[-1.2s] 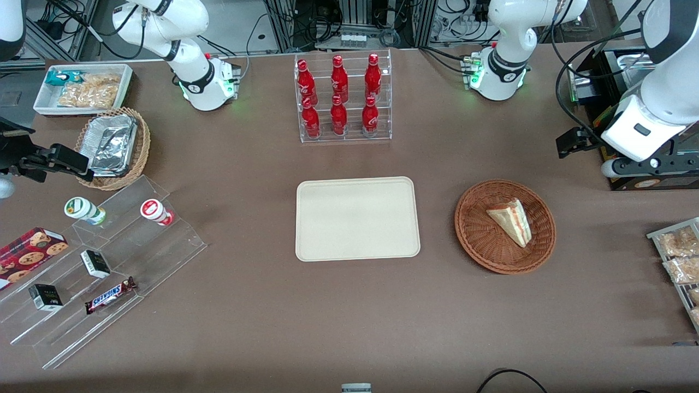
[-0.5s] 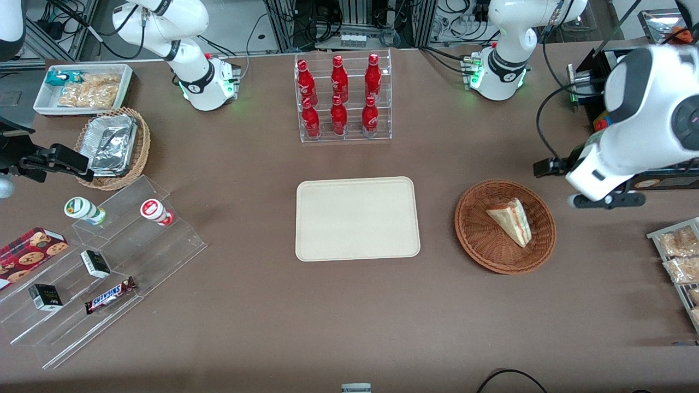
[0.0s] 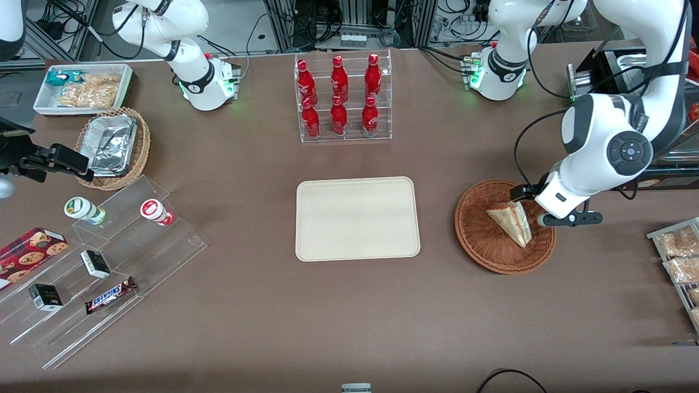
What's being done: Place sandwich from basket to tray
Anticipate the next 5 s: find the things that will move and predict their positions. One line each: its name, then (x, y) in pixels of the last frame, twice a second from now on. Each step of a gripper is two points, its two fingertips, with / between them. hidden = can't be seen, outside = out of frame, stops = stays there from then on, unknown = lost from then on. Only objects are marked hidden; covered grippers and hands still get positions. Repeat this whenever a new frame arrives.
triangular sandwich: (511, 221) (511, 221) (511, 221) (512, 221) (510, 222) (466, 228) (406, 226) (372, 221) (362, 219) (352, 217) (351, 217)
gripper: (516, 200)/(549, 197) (510, 213)/(536, 199) (508, 226)/(523, 205) (504, 224)/(515, 206) (509, 212)/(515, 209) (467, 214)/(471, 213) (401, 211)/(406, 210) (363, 206)/(367, 205) (347, 205)/(356, 204) (337, 209)/(367, 206) (368, 215)/(400, 209)

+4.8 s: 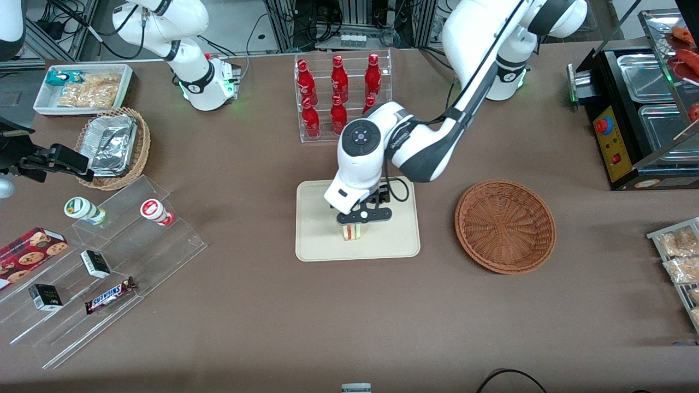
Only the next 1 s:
gripper: (345, 210)/(376, 207) (400, 222)/(433, 213) (460, 217)/(496, 211)

